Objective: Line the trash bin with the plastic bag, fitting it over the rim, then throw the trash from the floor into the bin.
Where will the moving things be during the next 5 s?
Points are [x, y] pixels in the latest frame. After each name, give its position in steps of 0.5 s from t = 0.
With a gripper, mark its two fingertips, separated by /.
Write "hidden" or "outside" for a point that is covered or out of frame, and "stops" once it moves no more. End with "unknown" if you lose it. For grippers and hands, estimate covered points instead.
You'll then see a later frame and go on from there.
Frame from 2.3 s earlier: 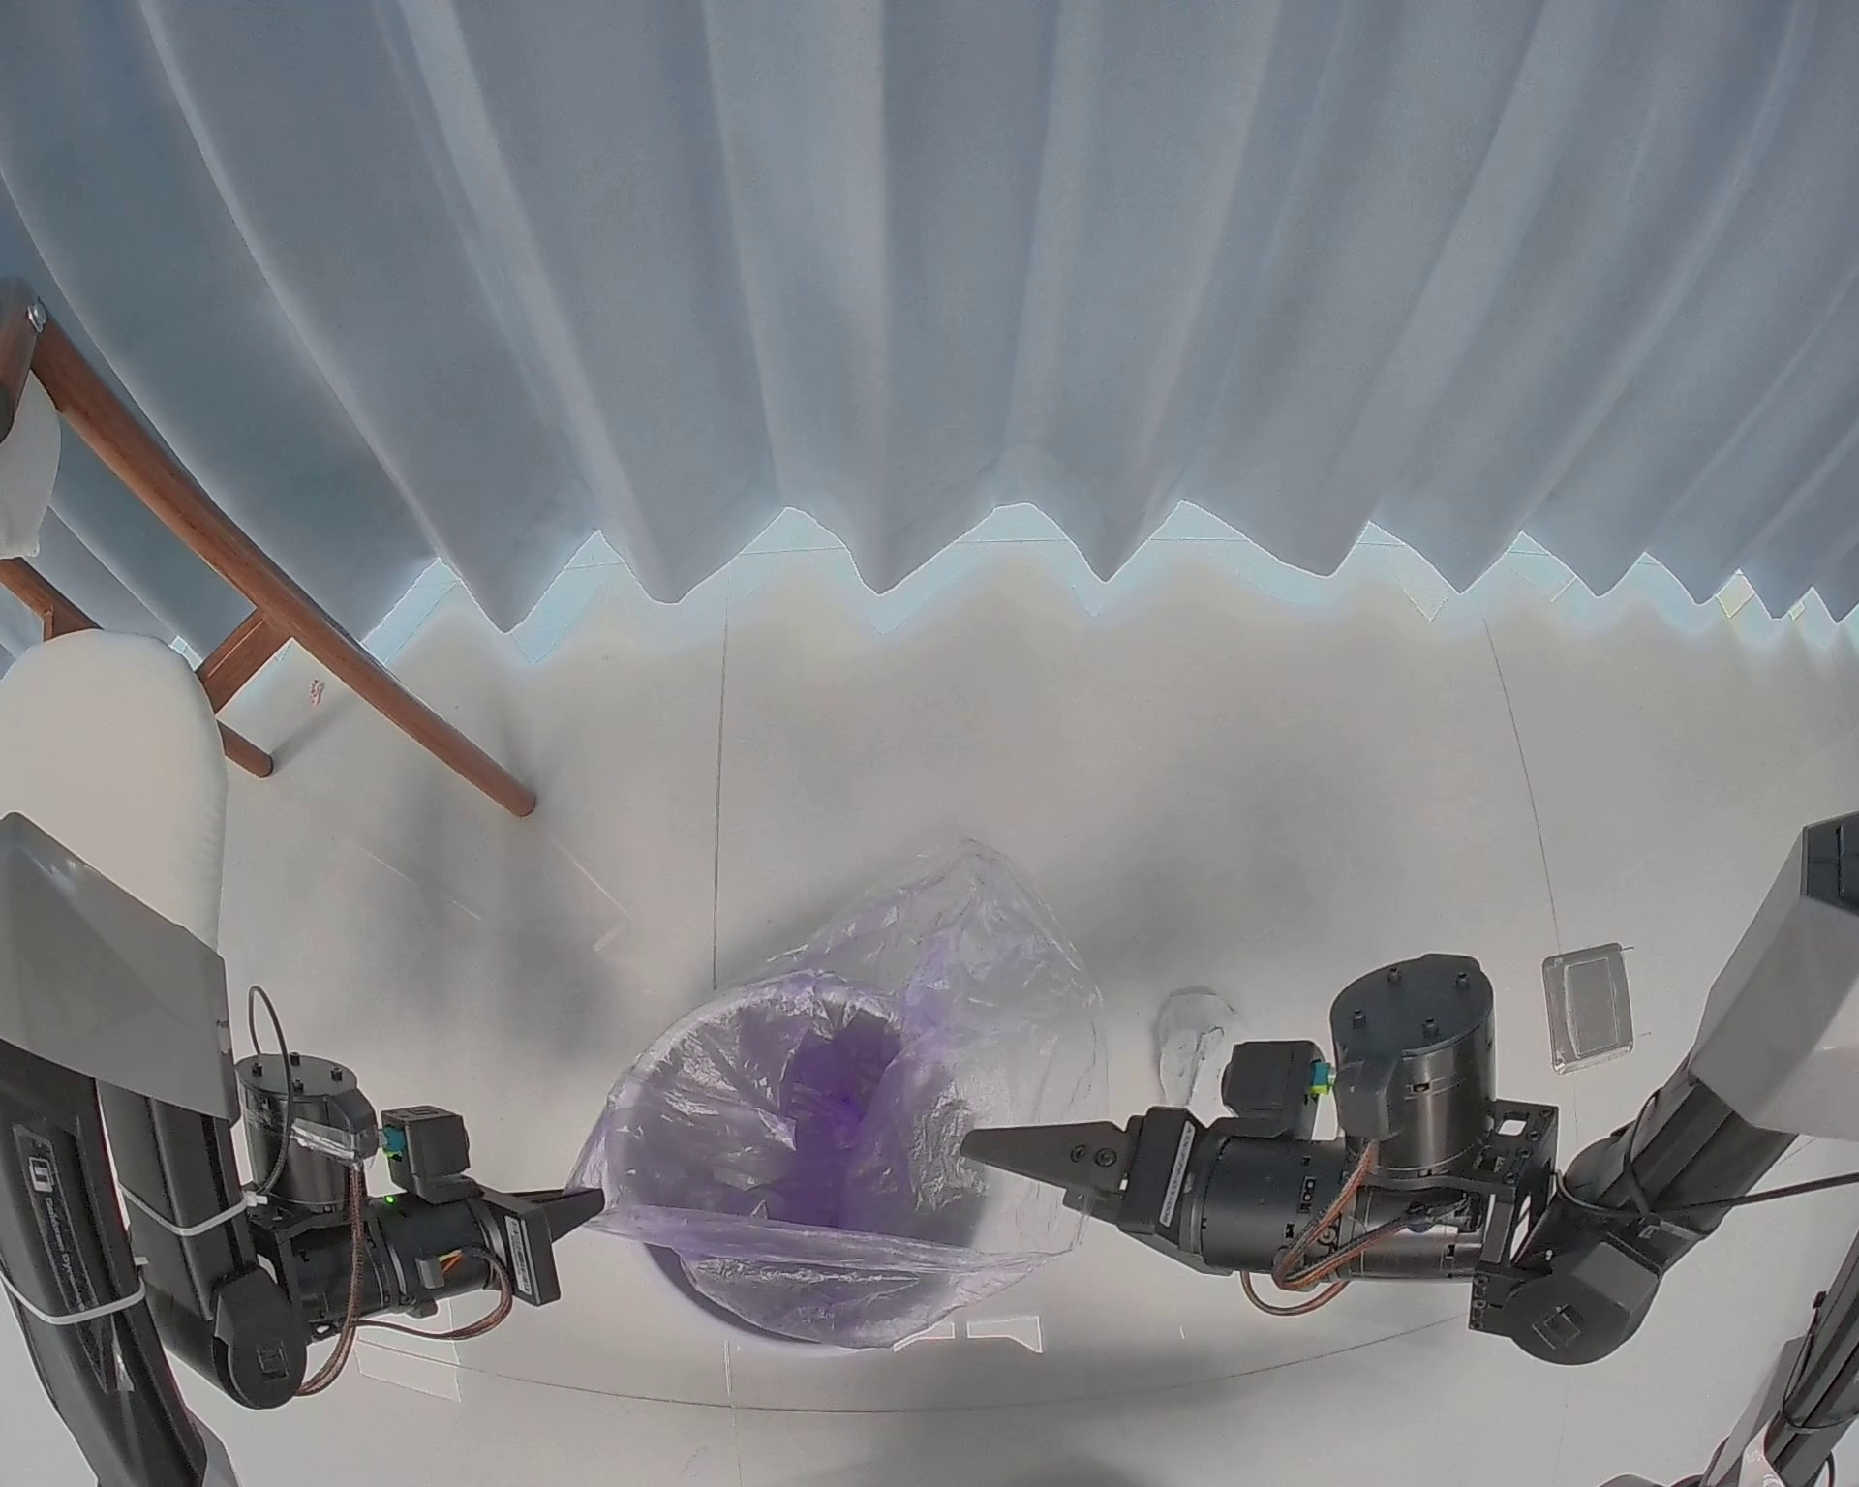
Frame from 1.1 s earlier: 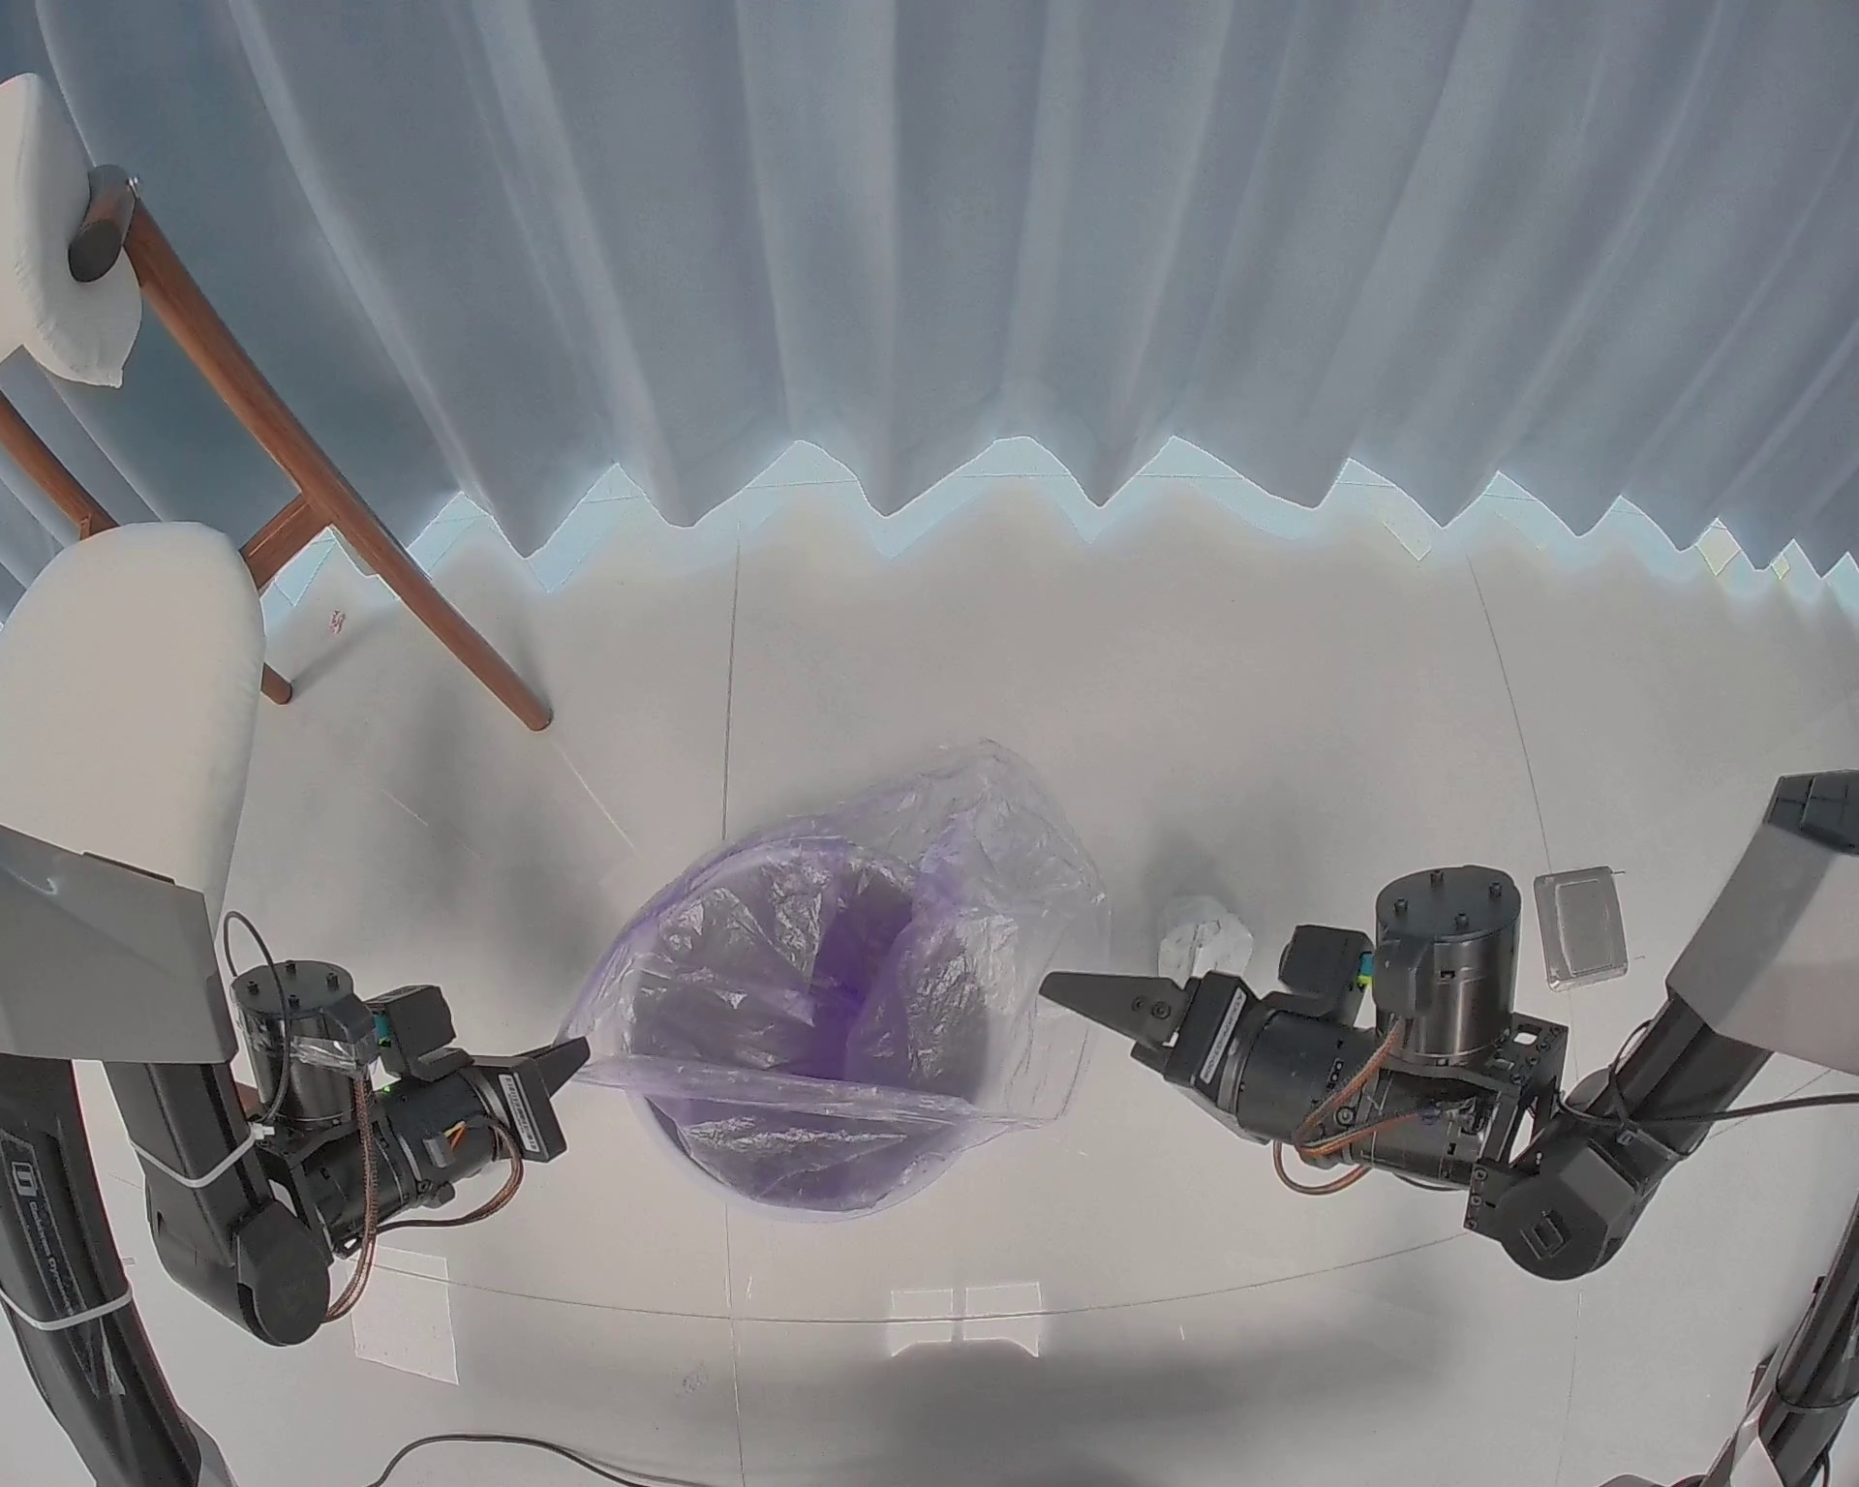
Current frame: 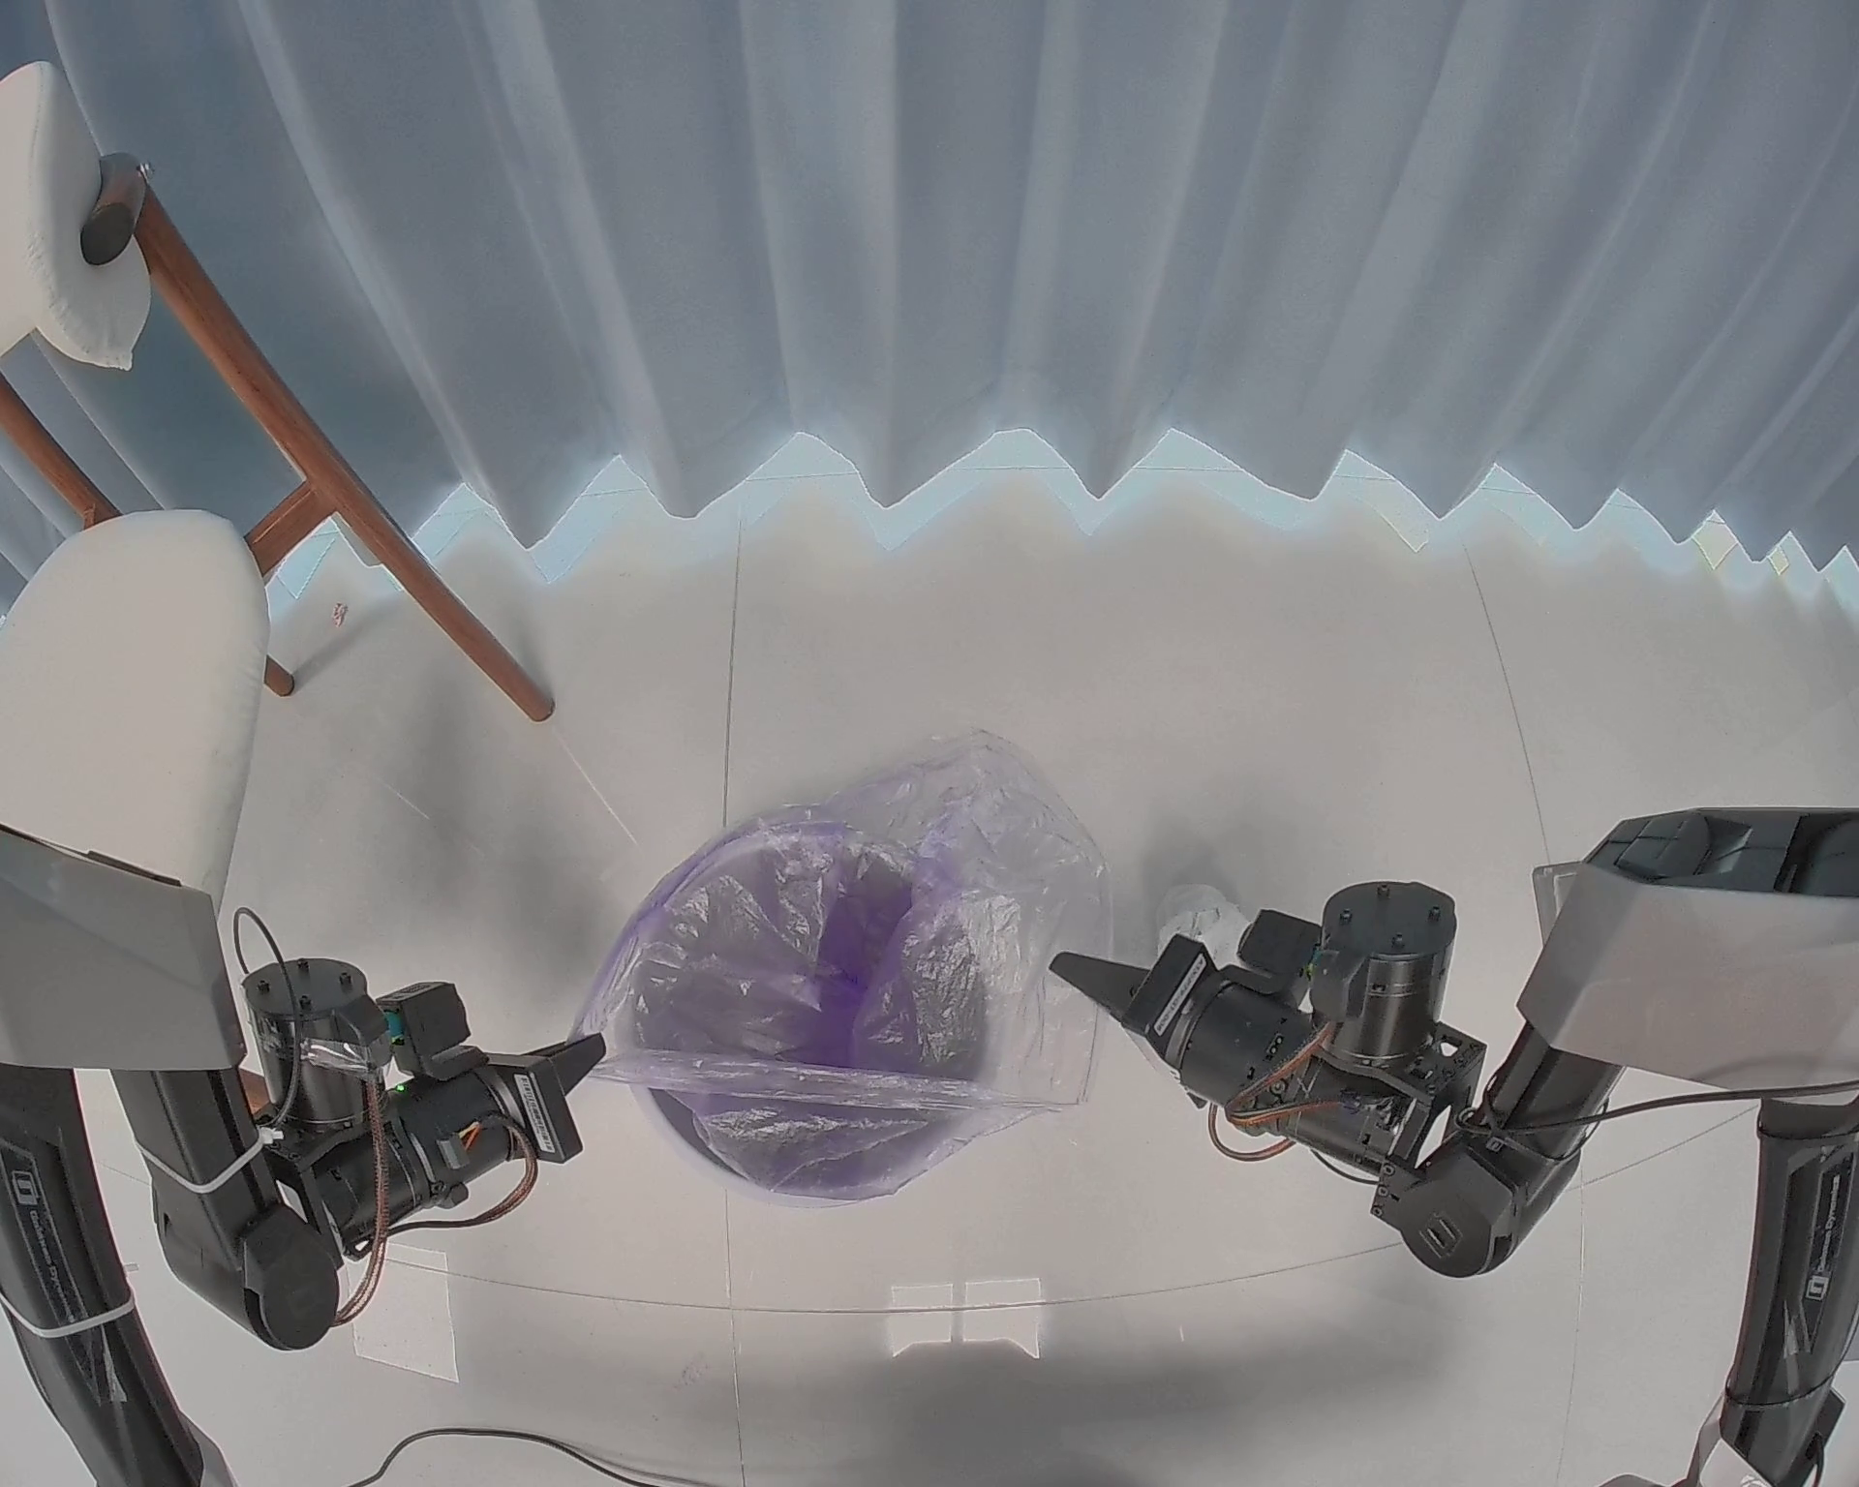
robot's left gripper: [594, 1047]/[600, 1047] [574, 1067]/[580, 1068] [571, 1107]/[577, 1107] [567, 1118]/[573, 1119] [566, 1142]/[572, 1142] [513, 1102]/[633, 1112] [476, 1030]/[598, 1039] [517, 972]/[635, 981] [661, 942]/[766, 913] [748, 960]/[852, 1075] [756, 1044]/[847, 1160]
robot's right gripper: [1063, 969]/[1075, 982] [1080, 1034]/[1084, 1038] [1007, 1128]/[1012, 1131] [1060, 1106]/[1065, 1109] [1072, 1136]/[1078, 1139] [1010, 1085]/[1107, 1129] [981, 1104]/[1065, 1150] [938, 1107]/[1008, 1174] [977, 1044]/[1040, 1113] [1004, 979]/[1054, 1057] [1007, 970]/[1055, 1049]

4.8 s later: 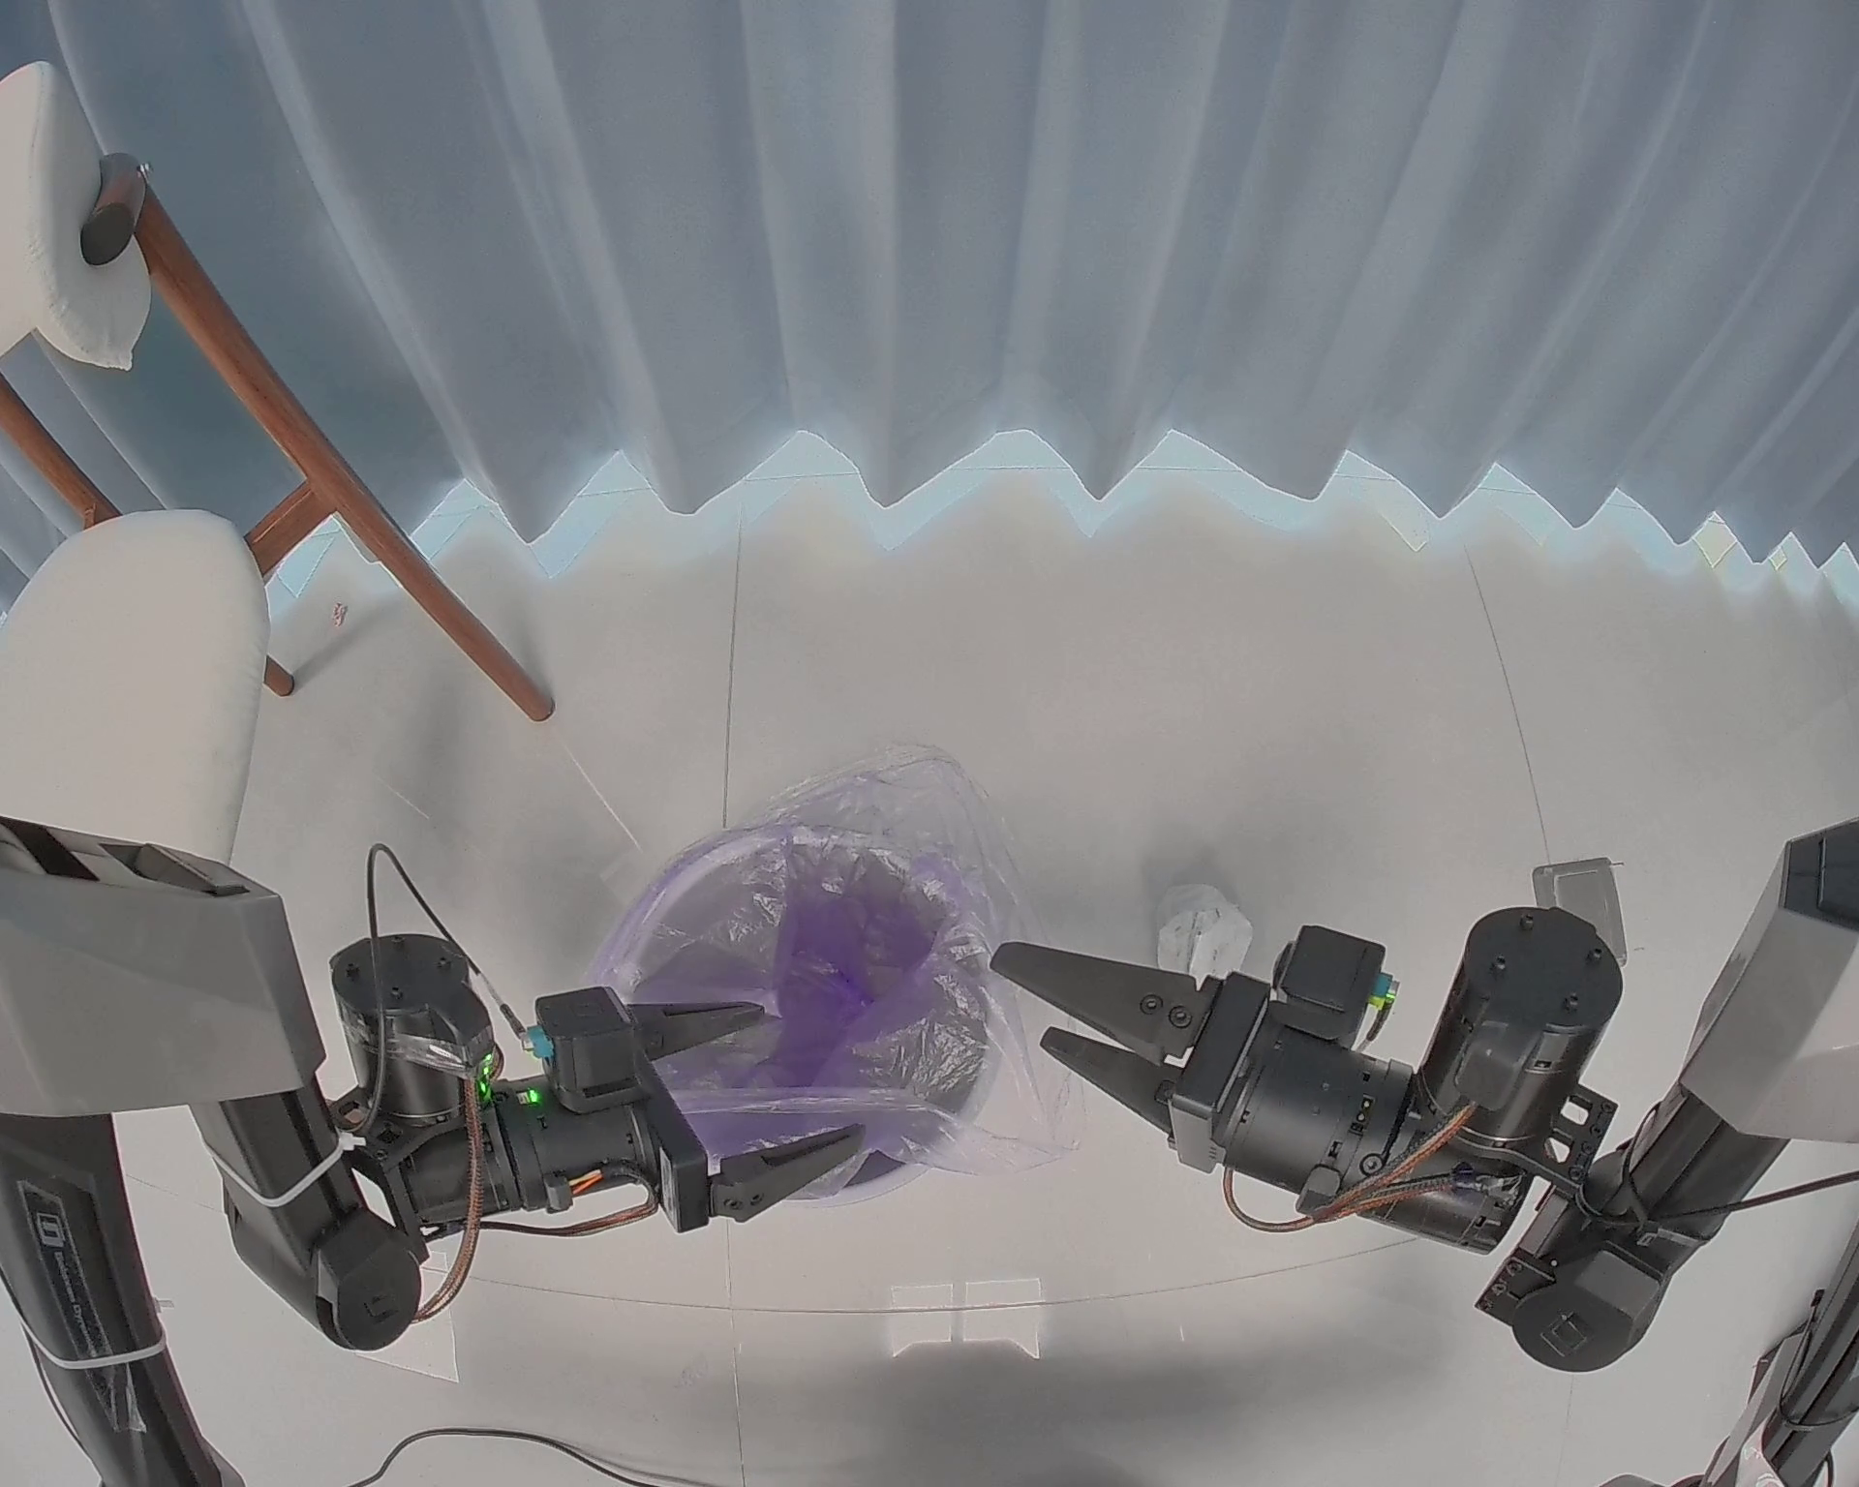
translucent purple plastic bag: [819, 982] [815, 985] [808, 1003] [808, 1028] stops
robot's left gripper: [759, 1015]/[854, 1133] [767, 1080]/[845, 1184] [778, 1207]/[782, 1213] [766, 1341]/[769, 1348] [747, 1386]/[751, 1392] [715, 1360]/[750, 1411] [685, 1253]/[747, 1375] [610, 987]/[699, 1073] [502, 993]/[621, 1031] [496, 1045]/[611, 1076] [471, 1056]/[583, 1076]
robot's right gripper: [1008, 970]/[1056, 1050] [1007, 971]/[1055, 1050] [1007, 971]/[1055, 1051] [1002, 983]/[1053, 1060] [996, 997]/[1050, 1071] [992, 1009]/[1048, 1081] [1005, 999]/[1060, 1073] [1008, 996]/[1063, 1069] [1002, 1016]/[1059, 1087] [997, 1033]/[1059, 1096] [994, 1041]/[1057, 1103]

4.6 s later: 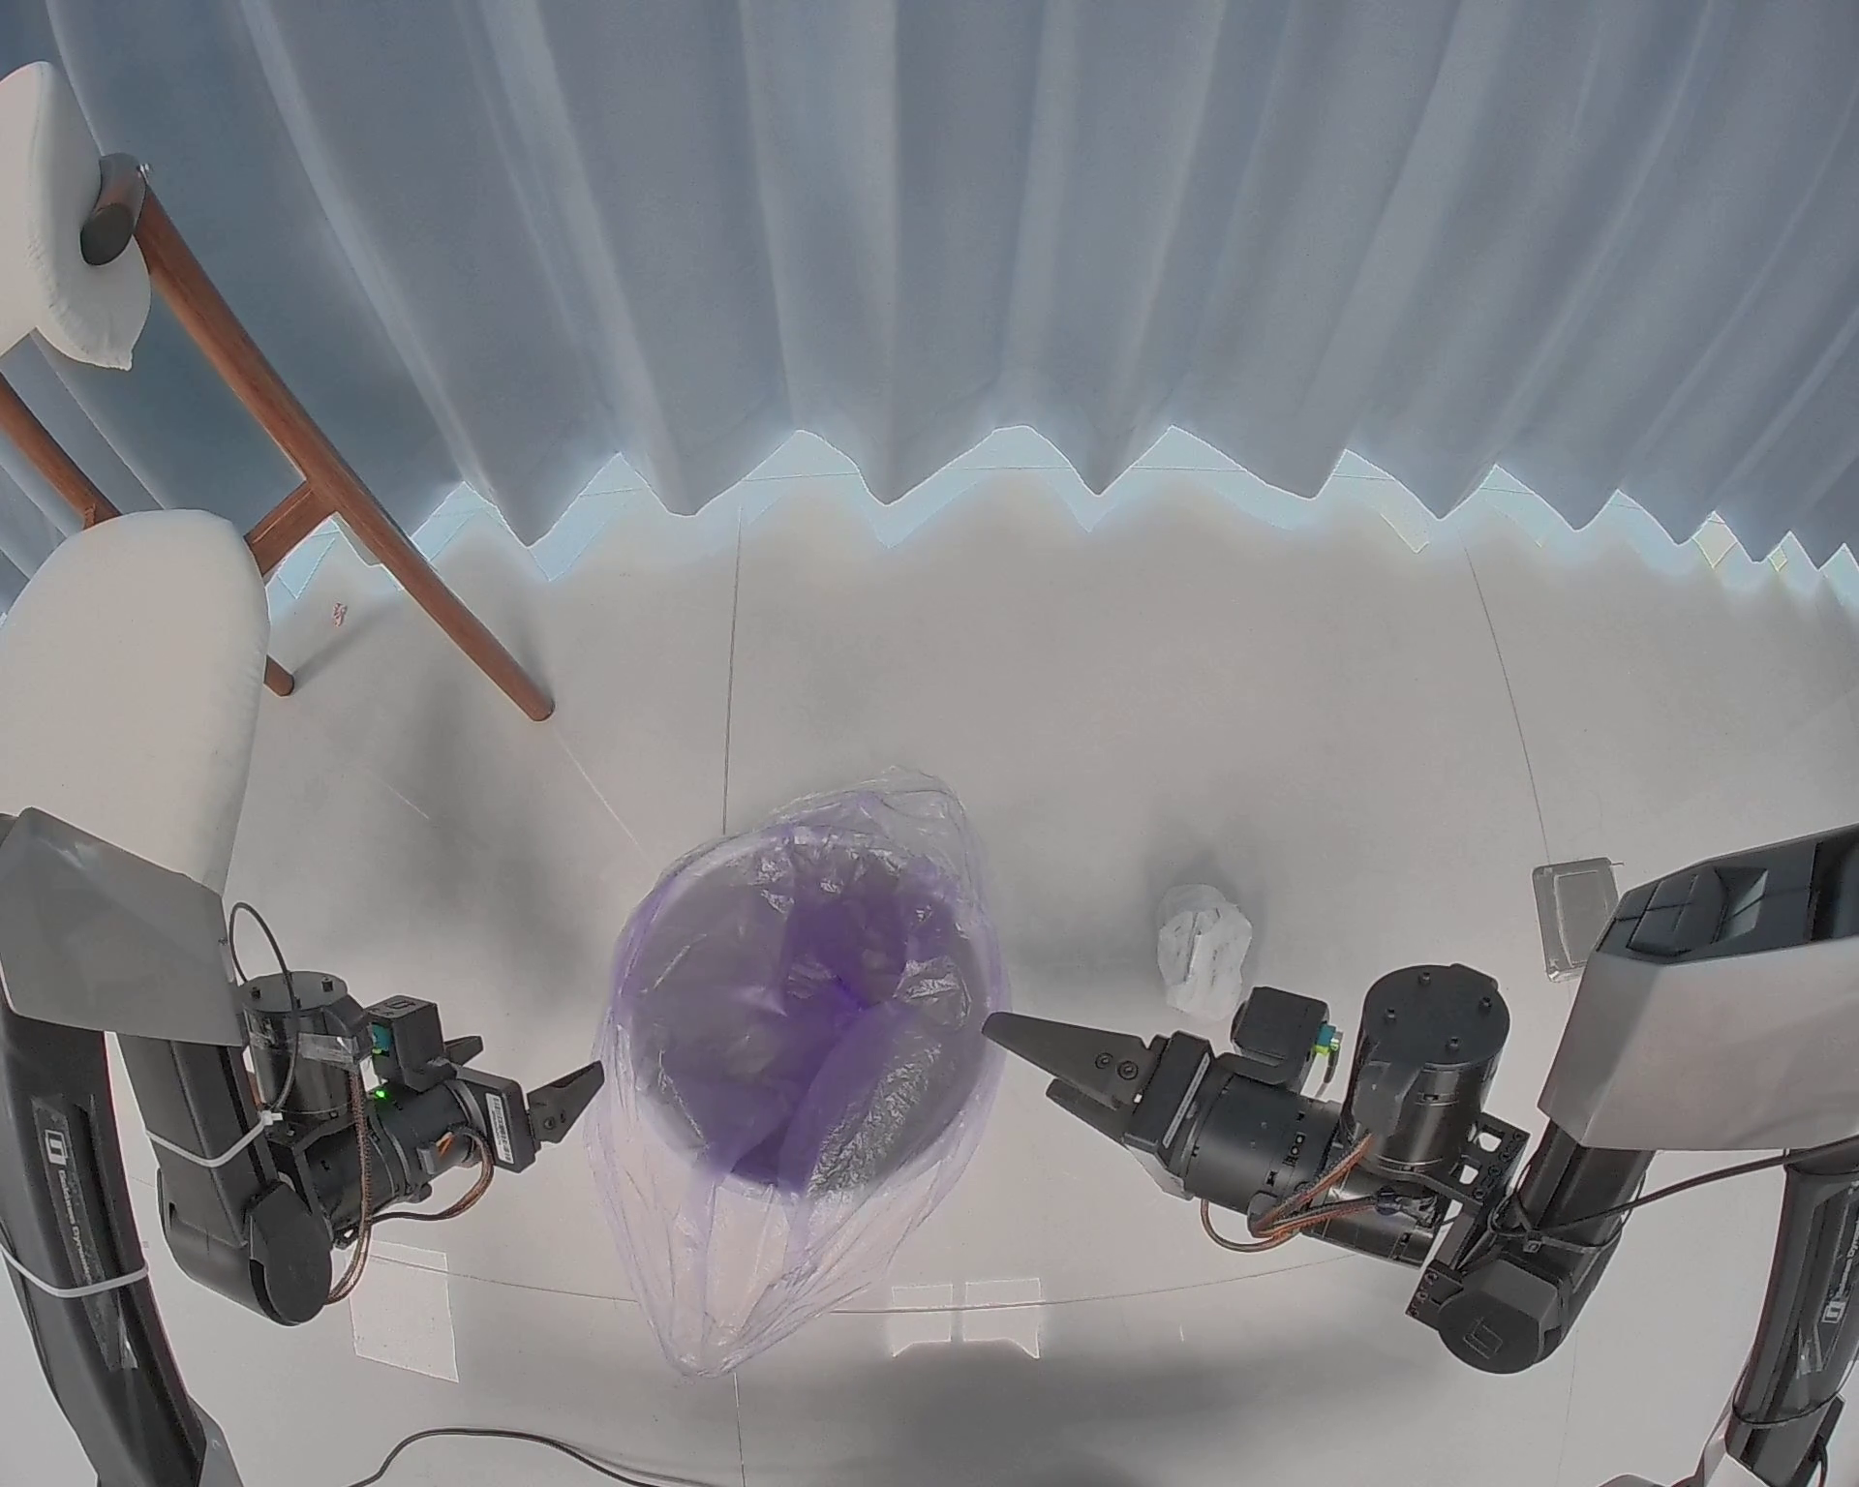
robot's left gripper: [483, 1045]/[597, 1072] [474, 1060]/[586, 1079] [501, 1102]/[611, 1121] [464, 930]/[577, 936] [321, 581]/[434, 547] [366, 593]/[498, 594] [409, 643]/[546, 662] [419, 655]/[557, 676] [433, 683]/[573, 711] [455, 713]/[598, 748] [464, 703]/[605, 729]
robot's right gripper: [997, 1034]/[1060, 1097] [993, 1042]/[1057, 1104] [988, 1053]/[1053, 1114] [978, 1063]/[1044, 1121] [1022, 1103]/[1129, 1158] [973, 1012]/[1110, 1055] [961, 1062]/[1071, 1085] [1041, 1063]/[1048, 1065] [1070, 1057]/[1077, 1058] [1068, 1083]/[1075, 1084] [1018, 1072]/[1127, 1115]

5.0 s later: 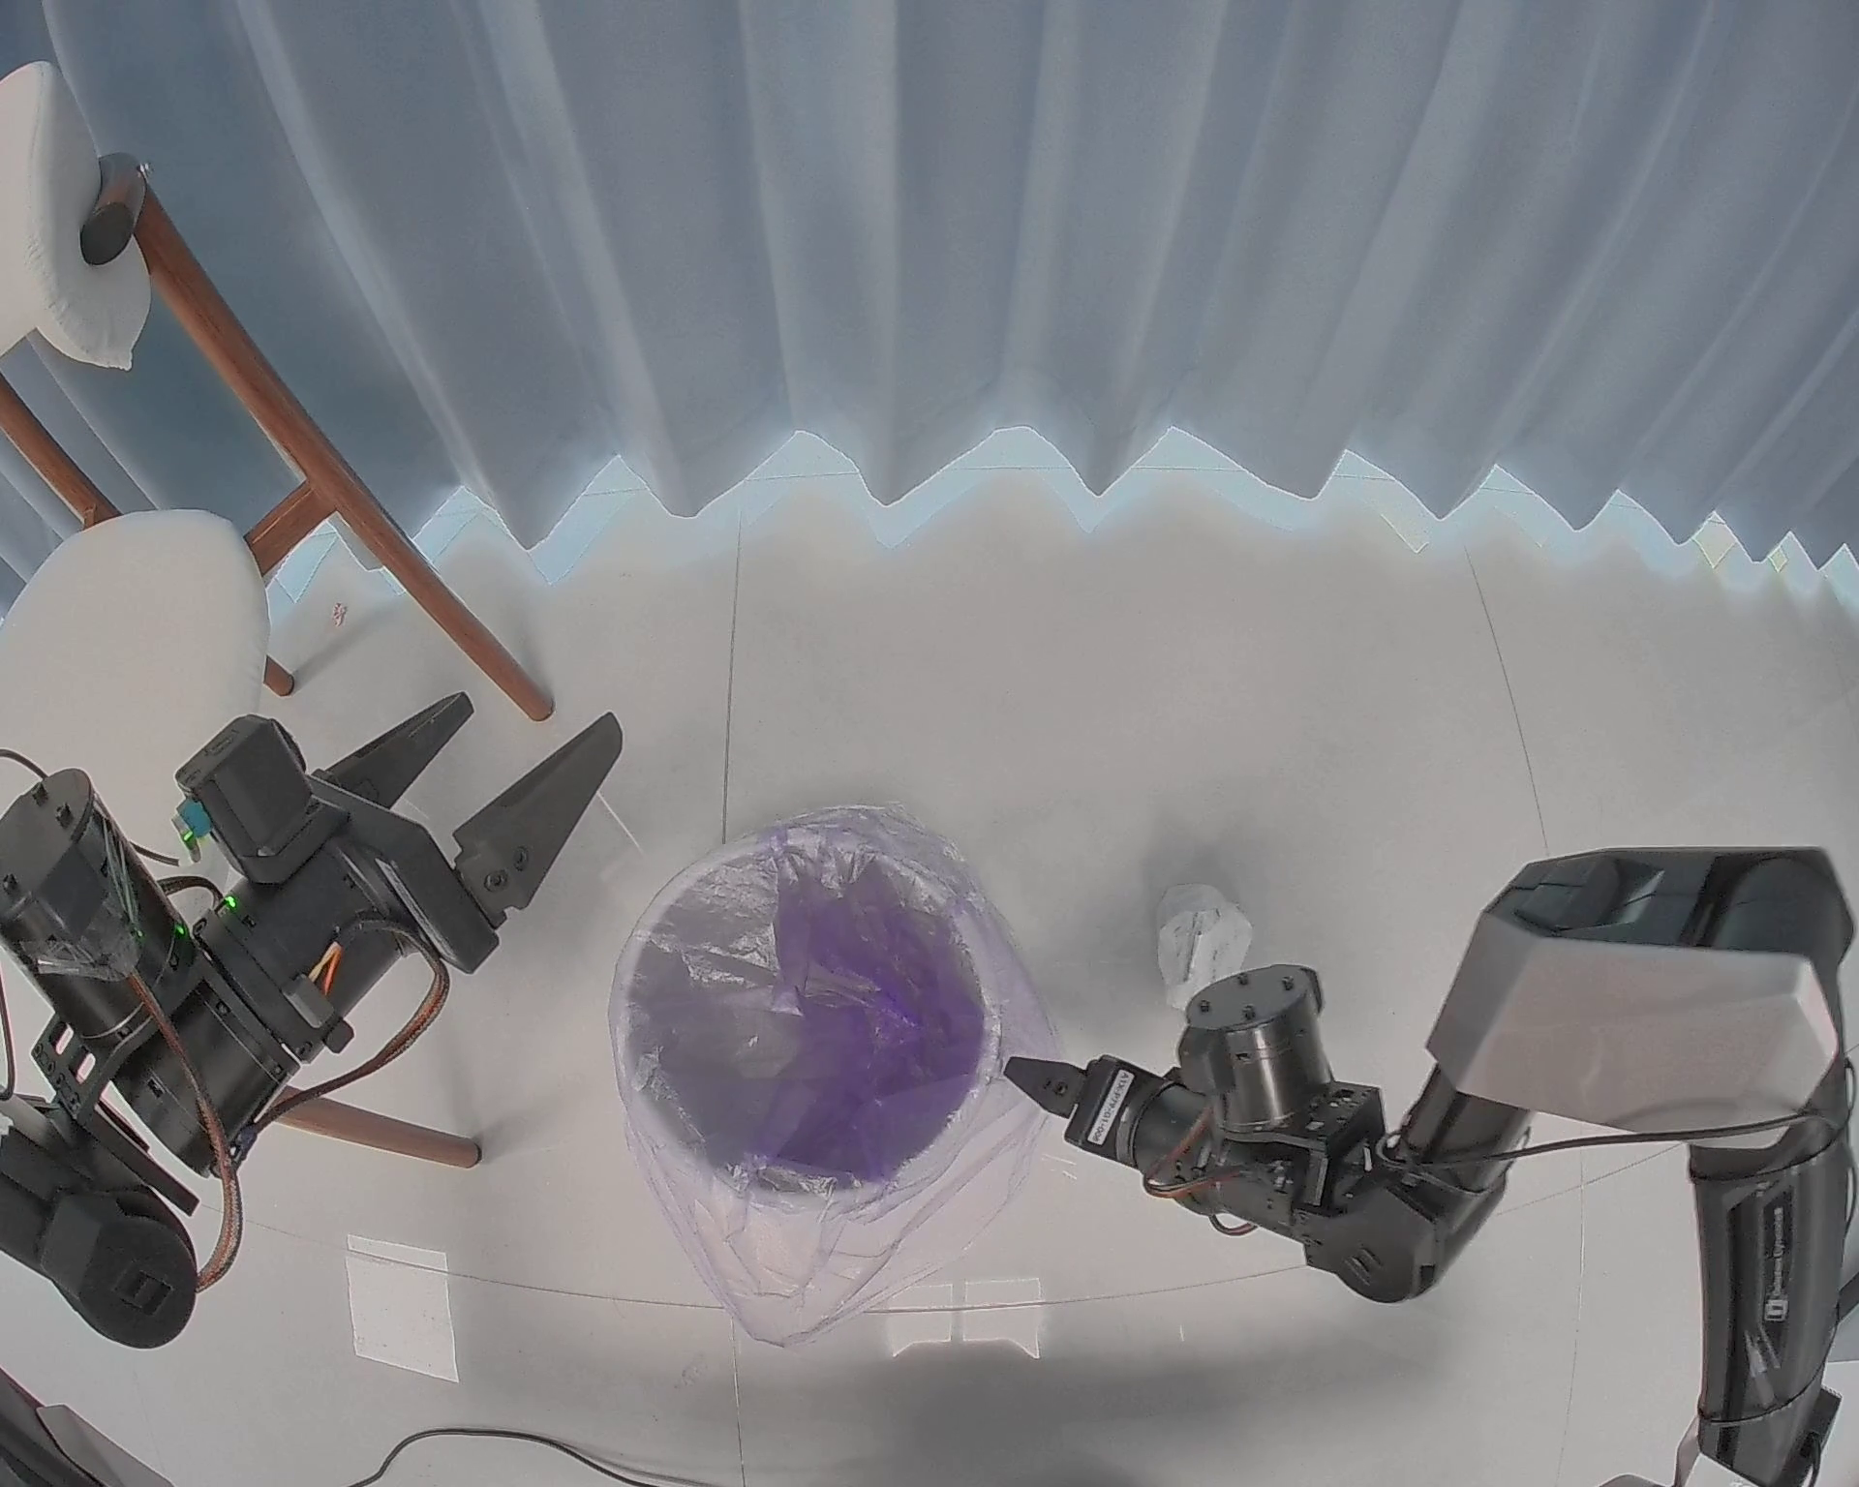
translucent purple plastic bag: [828, 1060] [828, 1060] [828, 1060] [829, 1037] [831, 1013] [831, 1012] [831, 1011] [831, 995] [833, 1006] [838, 993] [838, 963]
round trash bin with white rim: [810, 1011] [810, 1011] [810, 1011] [809, 992] [808, 972] [808, 970] [808, 968] [808, 950] [809, 960] [814, 942] [815, 914]
robot's left gripper: [464, 703]/[605, 729] [480, 549]/[580, 495] [465, 439]/[548, 383] [523, 579]/[577, 508] [628, 934]/[730, 934] [580, 1117]/[682, 1165] [565, 1011]/[666, 1034] [458, 748]/[557, 743] [472, 700]/[576, 693] [616, 895]/[727, 893] [616, 942]/[734, 929]
robot's right gripper: [1018, 1072]/[1127, 1115] [1144, 926]/[1214, 972] [1239, 740]/[1309, 798] [1190, 843]/[1270, 893] [1178, 890]/[1264, 937] [1170, 924]/[1258, 967] [1112, 931]/[1217, 959] [1010, 1038]/[1145, 1024] [1014, 1068]/[1142, 1066] [1163, 912]/[1227, 981] [1204, 942]/[1264, 1014]

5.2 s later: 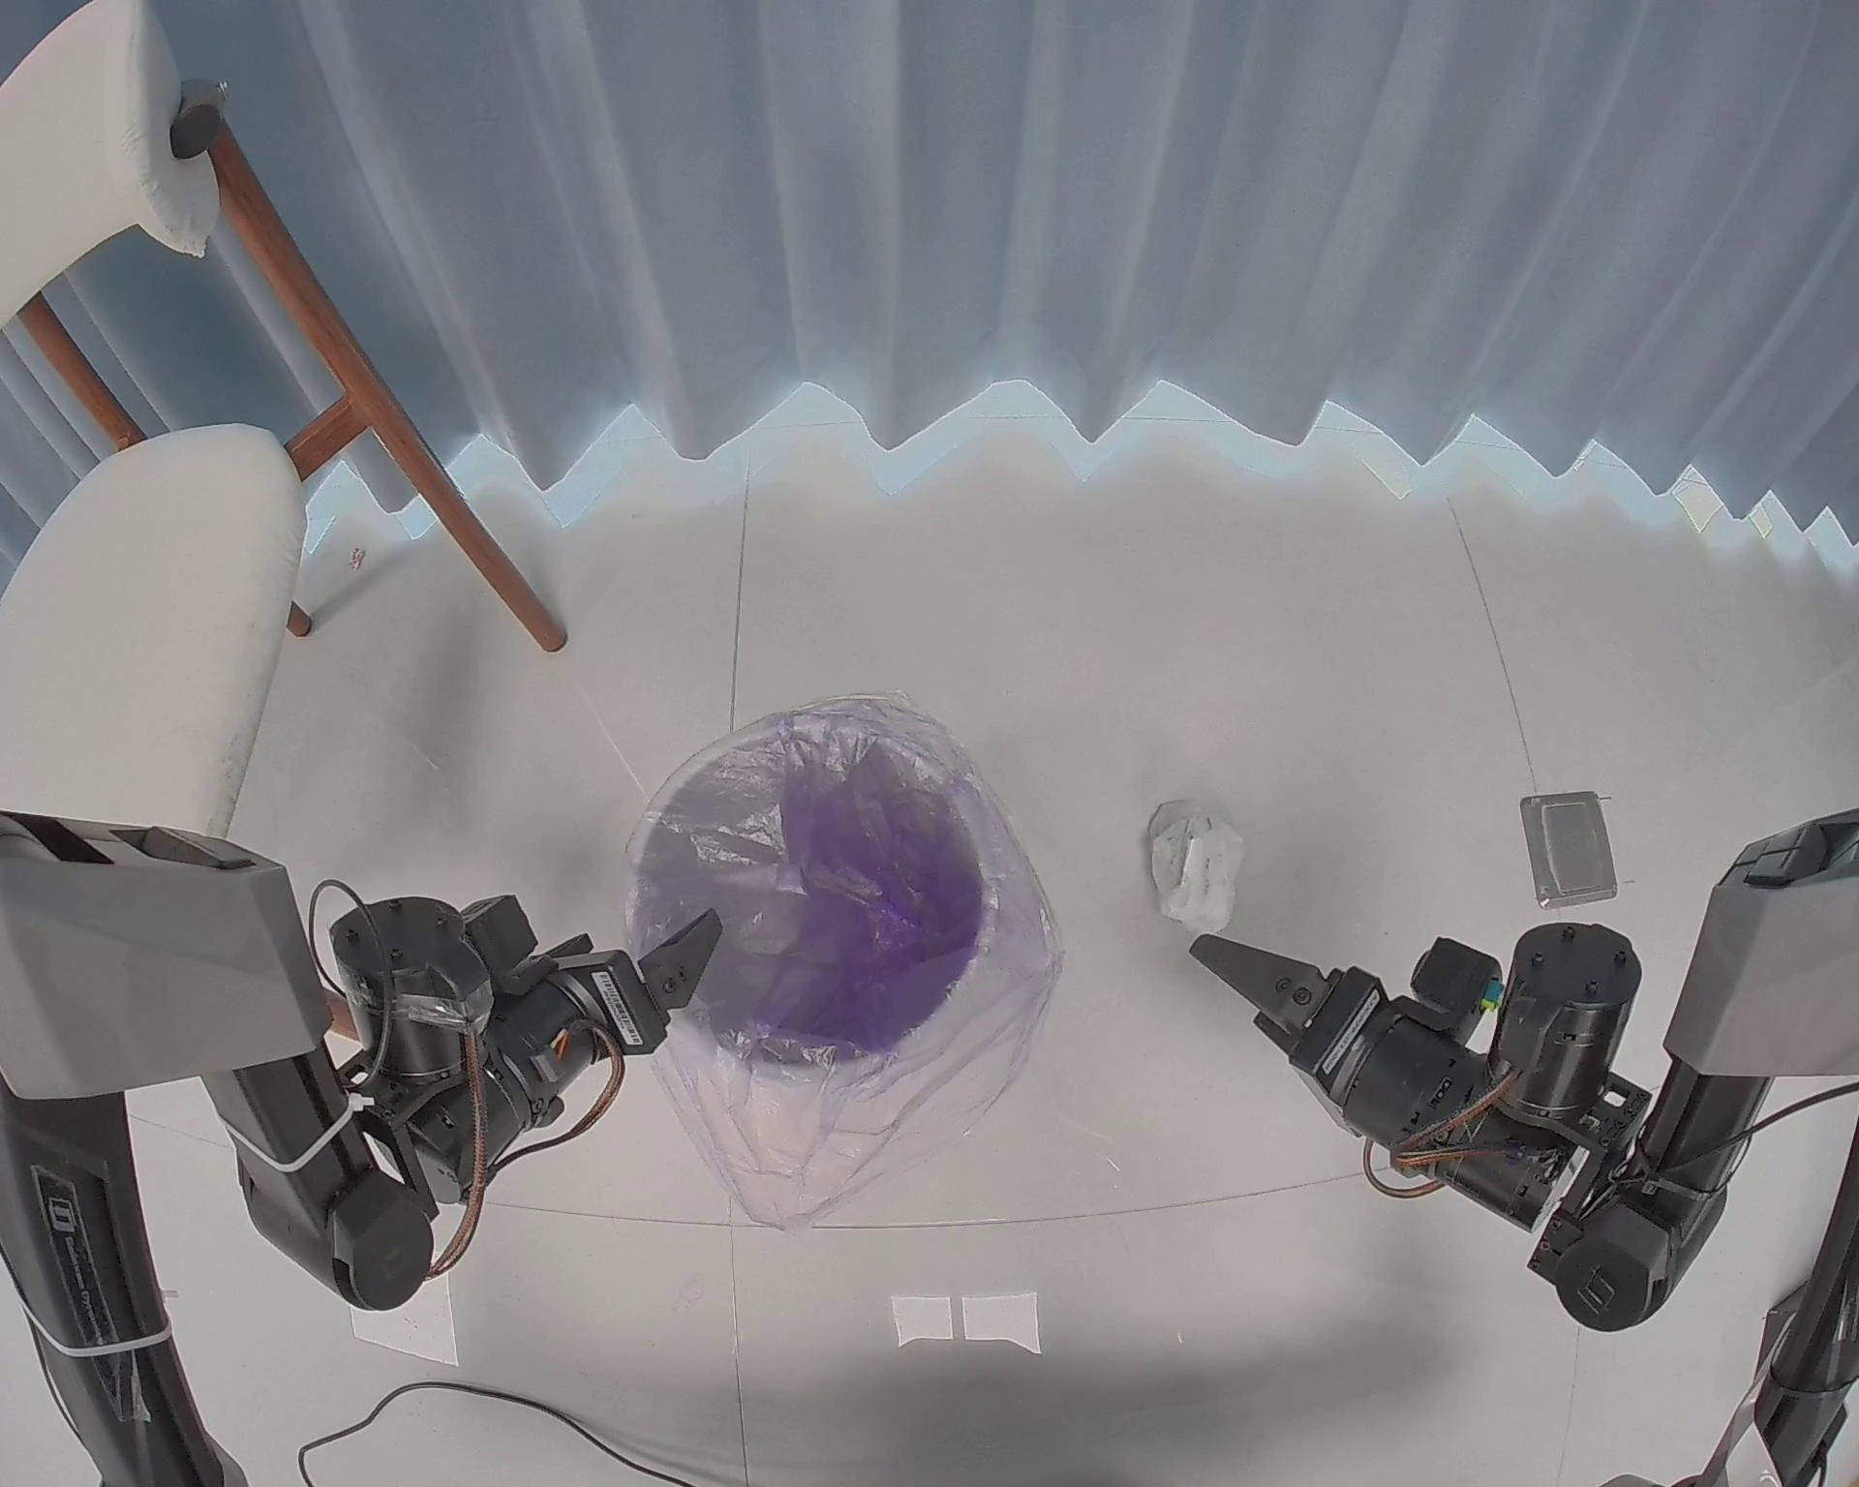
translucent purple plastic bag: [837, 947] [837, 947] [837, 947] [837, 970] [834, 1096] [836, 1238] [839, 1288] [840, 1298] [840, 1298] [838, 1282] [837, 1255]
round trash bin with white rim: [813, 900] [813, 900] [813, 900] [810, 921] [810, 1063] [813, 1211] [817, 1273] [819, 1290] [819, 1290] [818, 1272] [816, 1243]
robot's left gripper: [588, 939]/[709, 919] [549, 901]/[637, 840] [526, 939]/[607, 881] [523, 972]/[608, 924] [521, 975]/[607, 928] [487, 1018]/[579, 967] [454, 1144]/[568, 1105] [518, 1164]/[660, 1137] [592, 1211]/[731, 1210] [579, 1153]/[700, 1170] [649, 1167]/[669, 1171]
robot's right gripper: [1203, 954]/[1263, 1026] [1195, 980]/[1258, 1050] [1205, 976]/[1267, 1048] [1200, 988]/[1263, 1058] [1198, 996]/[1262, 1065] [1202, 1003]/[1266, 1072] [1208, 1007]/[1270, 1079] [1202, 1026]/[1265, 1097] [1196, 1039]/[1260, 1108] [1189, 1048]/[1255, 1116] [1184, 1059]/[1250, 1125]

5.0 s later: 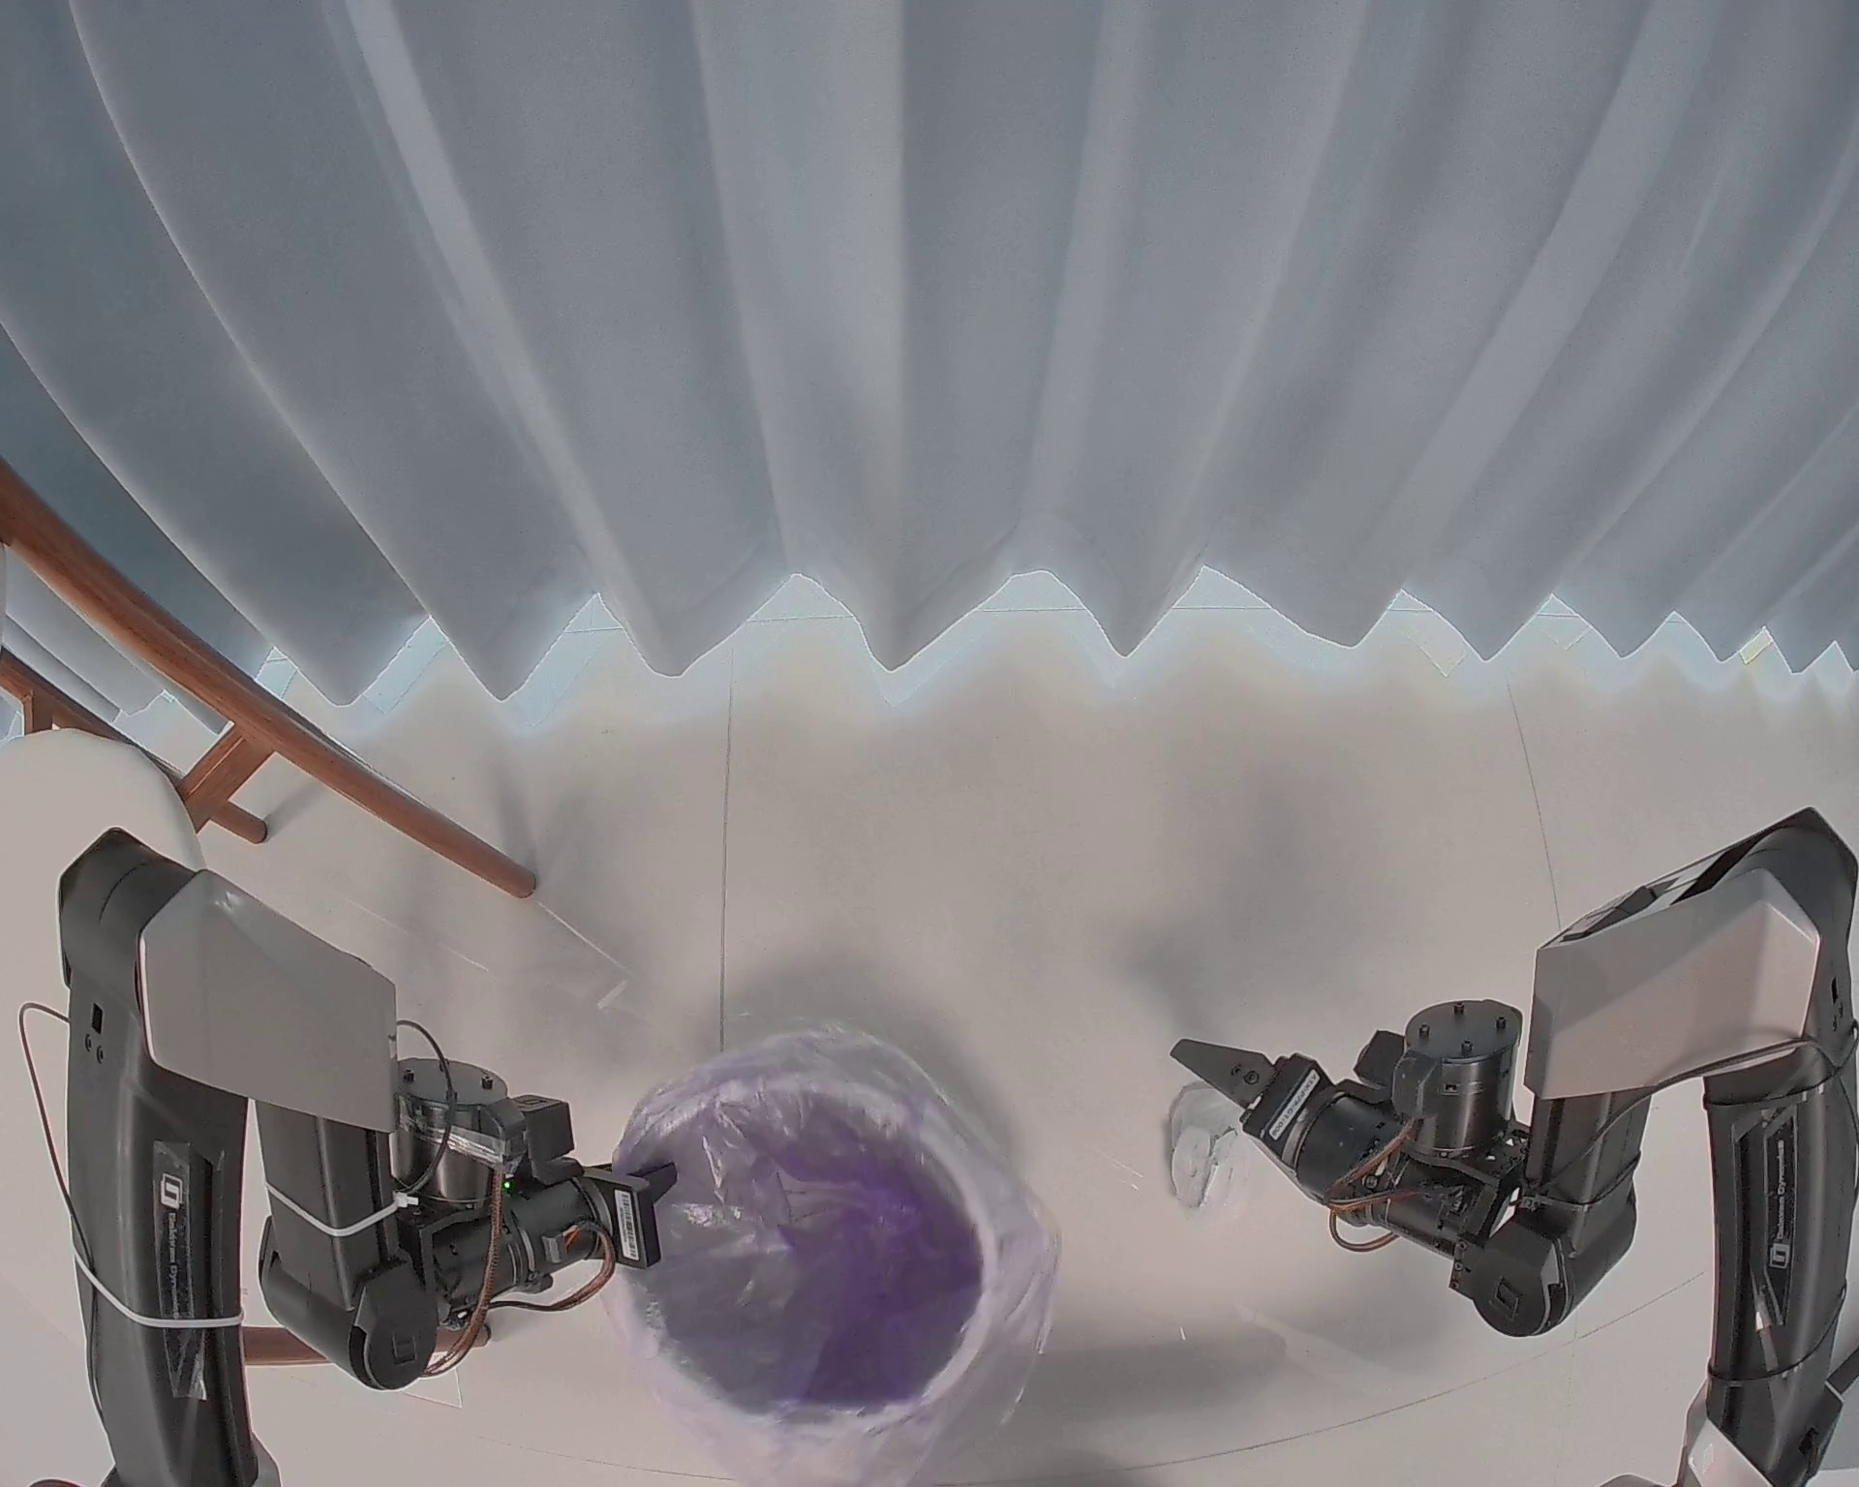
translucent purple plastic bag: [837, 1255] [842, 1176] [889, 1106] [927, 932] [982, 853] [935, 811] [938, 841] stops
round trash bin with white rim: [816, 1243] [837, 1170] [877, 1098] [903, 918] [961, 821] [916, 768] [921, 804] [936, 824] [937, 820] [939, 820] [938, 835]
robot's left gripper: [649, 1167]/[669, 1171] [664, 1149]/[679, 1151] [695, 1088]/[710, 1089] [682, 900]/[698, 899] [681, 720]/[697, 718] [599, 646]/[614, 642] [611, 686]/[625, 683] [633, 704]/[647, 702] [635, 700]/[650, 698] [622, 688]/[636, 686] [619, 691]/[634, 689]
robot's right gripper: [1184, 1059]/[1250, 1125] [1183, 1058]/[1250, 1124] [1289, 916]/[1320, 1007] [1472, 780]/[1460, 891] [1443, 795]/[1429, 904] [1422, 749]/[1396, 863] [1428, 807]/[1355, 933] [1373, 780]/[1312, 898] [1293, 905]/[1291, 912] [1313, 876]/[1311, 882] [1330, 827]/[1308, 923]

